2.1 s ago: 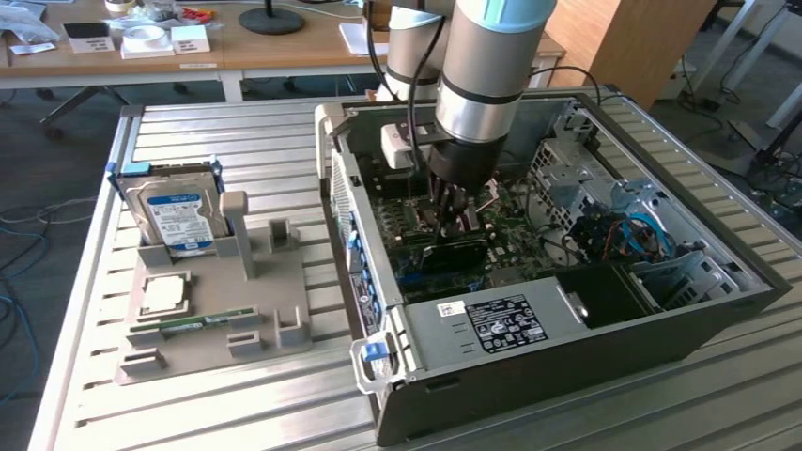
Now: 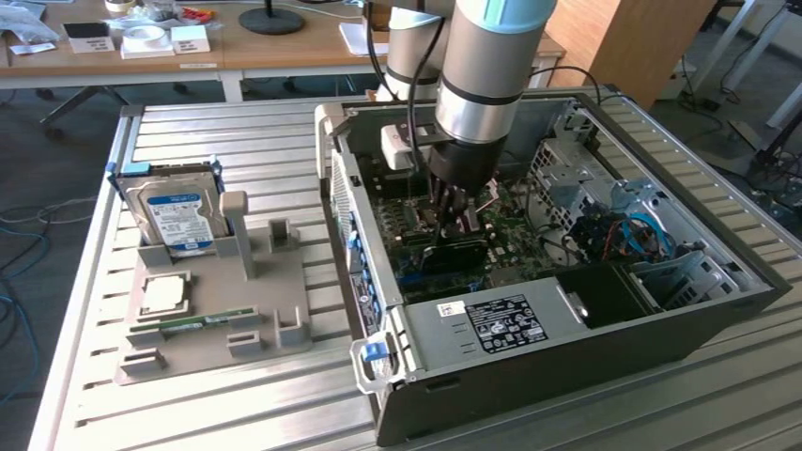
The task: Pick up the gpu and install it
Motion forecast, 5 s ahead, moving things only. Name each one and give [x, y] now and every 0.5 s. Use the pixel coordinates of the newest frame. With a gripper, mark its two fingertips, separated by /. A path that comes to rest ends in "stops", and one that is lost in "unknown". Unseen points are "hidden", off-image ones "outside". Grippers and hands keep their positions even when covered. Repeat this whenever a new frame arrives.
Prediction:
gripper: [442, 244]/[442, 244] [441, 244]/[442, 244] [441, 244]/[441, 244] [441, 244]/[441, 244] [440, 244]/[441, 244] [440, 244]/[441, 245] [441, 244]/[441, 244] [442, 240]/[442, 240] [443, 234]/[443, 234] [445, 227]/[445, 227] [447, 219]/[447, 220]

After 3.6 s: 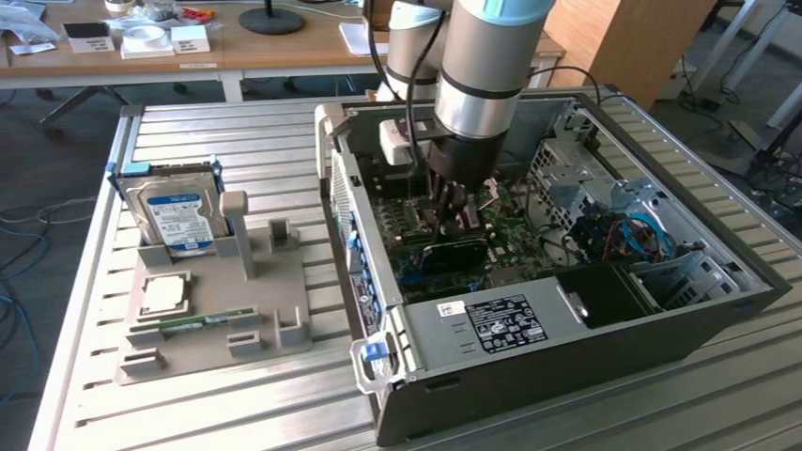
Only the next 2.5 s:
gripper: [442, 239]/[442, 239] [443, 233]/[444, 233] [445, 226]/[445, 226] [447, 218]/[447, 218] [449, 209]/[450, 209] [451, 202]/[451, 203]

